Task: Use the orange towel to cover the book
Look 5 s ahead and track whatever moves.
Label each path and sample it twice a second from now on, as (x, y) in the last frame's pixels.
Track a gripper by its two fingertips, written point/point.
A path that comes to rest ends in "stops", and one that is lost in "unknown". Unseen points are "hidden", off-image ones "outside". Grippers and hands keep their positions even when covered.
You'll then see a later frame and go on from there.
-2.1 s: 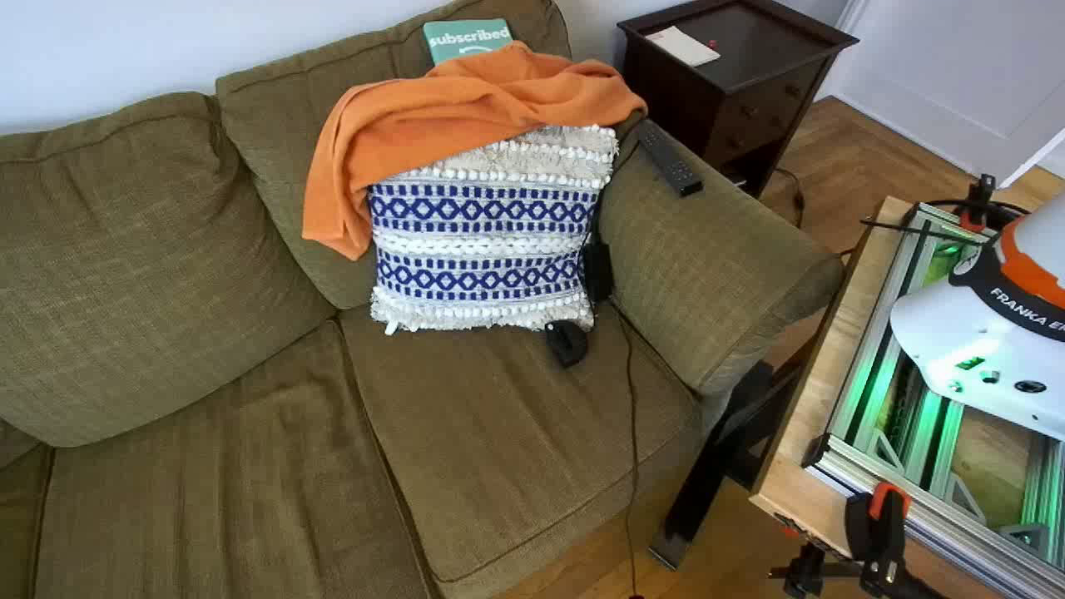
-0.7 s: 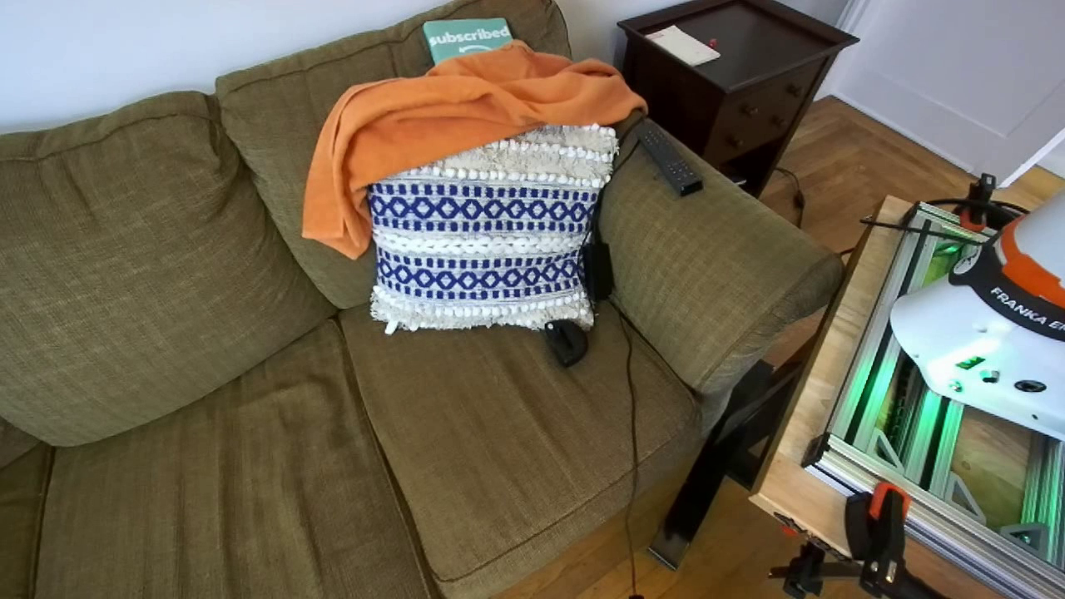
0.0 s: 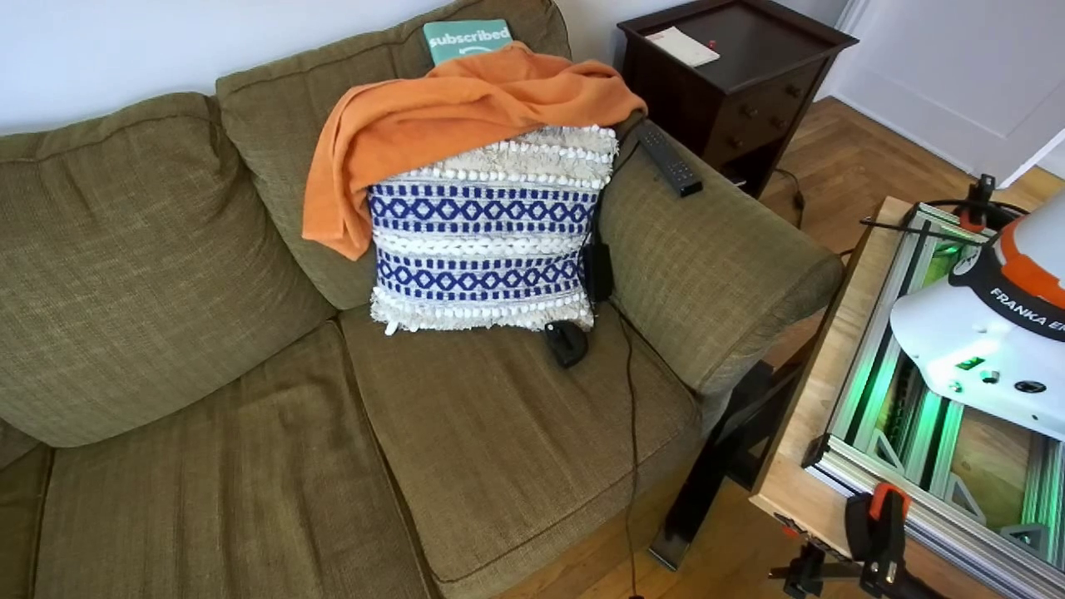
orange towel: (453, 120) (453, 120) (453, 120) (453, 120) (453, 120) (453, 120) (453, 120) (453, 118) (452, 107) (451, 96) (449, 82)
black robot gripper: outside outside outside outside (514, 48)/(501, 13) (509, 53)/(494, 18) (508, 61)/(491, 28) (506, 63)/(491, 37) outside outside outside

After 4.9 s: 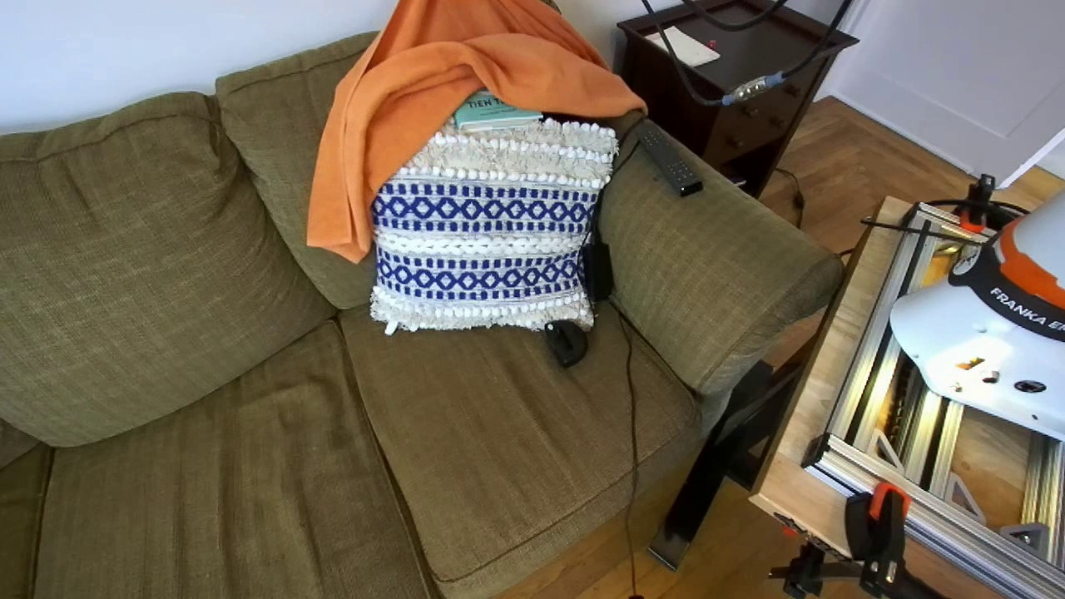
black robot gripper: outside outside outside outside outside (443, 7)/(436, 0) (449, 30)/(445, 3) (459, 57)/(456, 19) (465, 58)/(463, 39) (489, 71)/(484, 54) (507, 82)/(500, 67)

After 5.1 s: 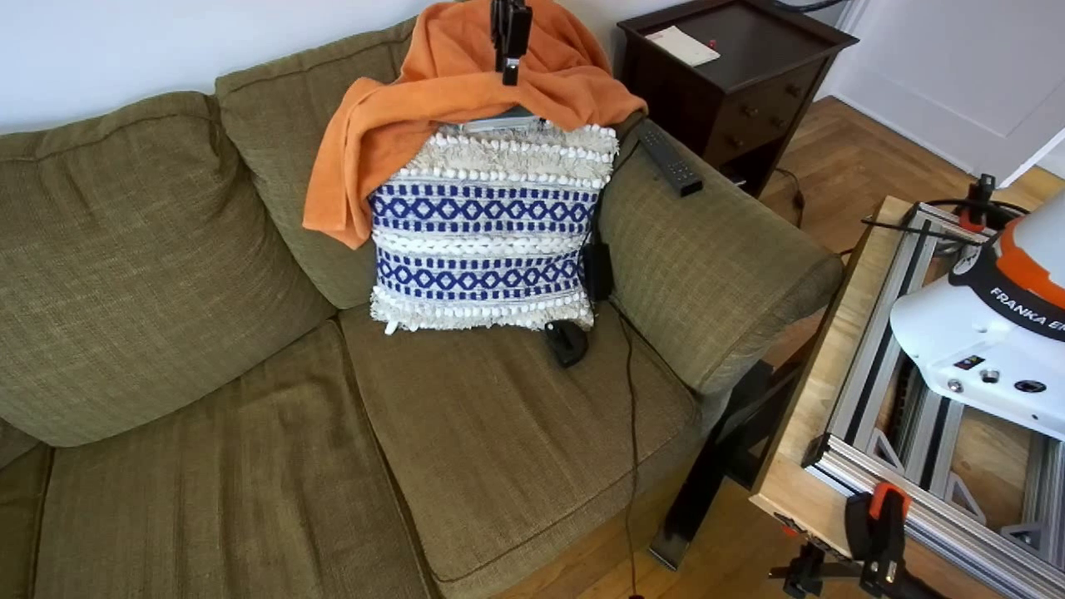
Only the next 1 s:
black robot gripper: (509, 83)/(503, 68) (500, 71)/(495, 53) (490, 60)/(487, 37)

